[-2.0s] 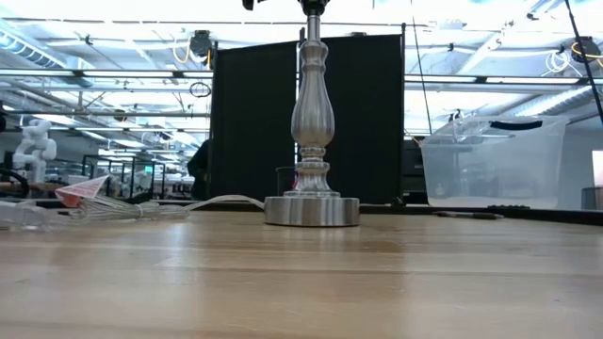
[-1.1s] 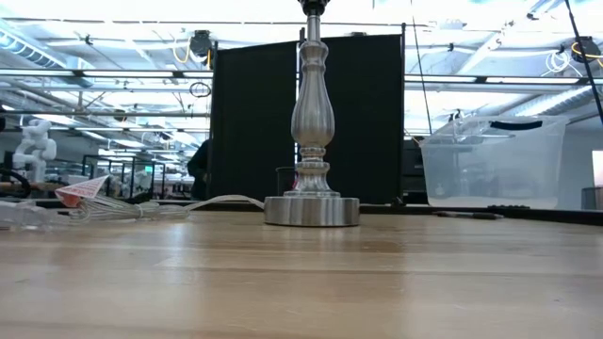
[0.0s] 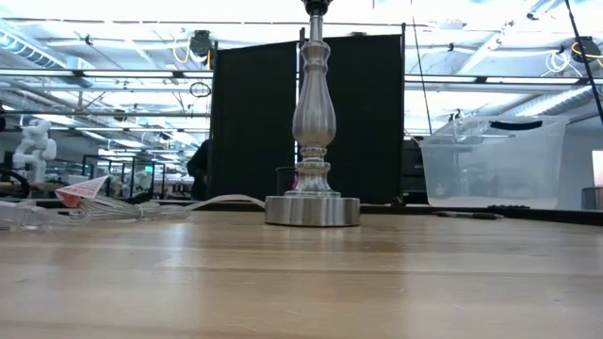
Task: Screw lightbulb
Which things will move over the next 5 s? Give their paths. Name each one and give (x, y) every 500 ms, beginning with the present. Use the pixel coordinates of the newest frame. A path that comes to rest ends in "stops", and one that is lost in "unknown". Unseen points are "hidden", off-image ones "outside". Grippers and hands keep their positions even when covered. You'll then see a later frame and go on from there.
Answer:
bundled clear power cord with tag: (111, 207) (114, 207) (114, 207) (114, 207) (114, 207) (115, 207) (123, 206) (124, 206) (124, 206) (124, 206) (140, 206)

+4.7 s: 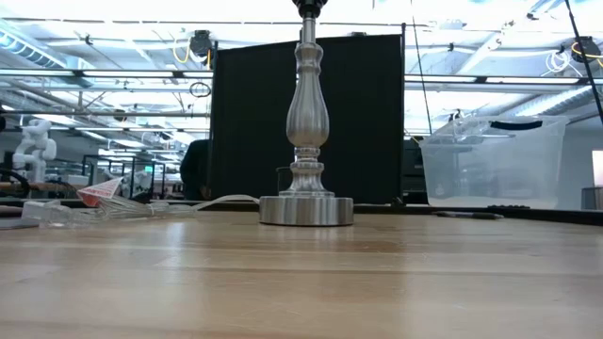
bundled clear power cord with tag: (124, 206) (150, 205) (170, 204) (178, 204) stops

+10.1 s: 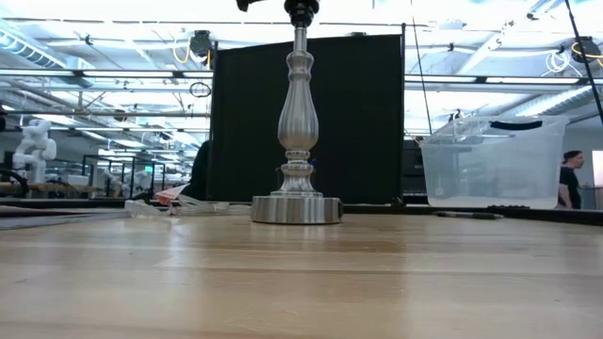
bundled clear power cord with tag: (182, 204) (182, 204) (182, 204) (186, 204) (204, 204) (212, 203) stops

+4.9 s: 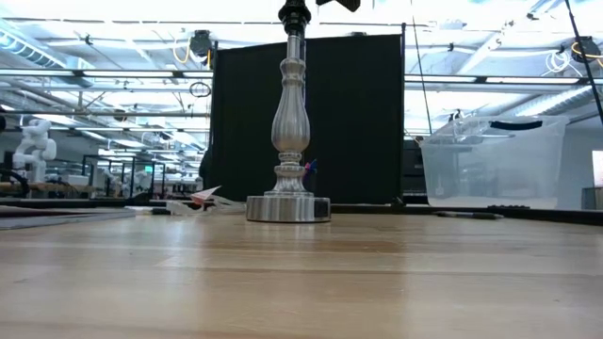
bundled clear power cord with tag: (212, 203) (212, 203) (219, 203) (227, 203) (234, 202) stops

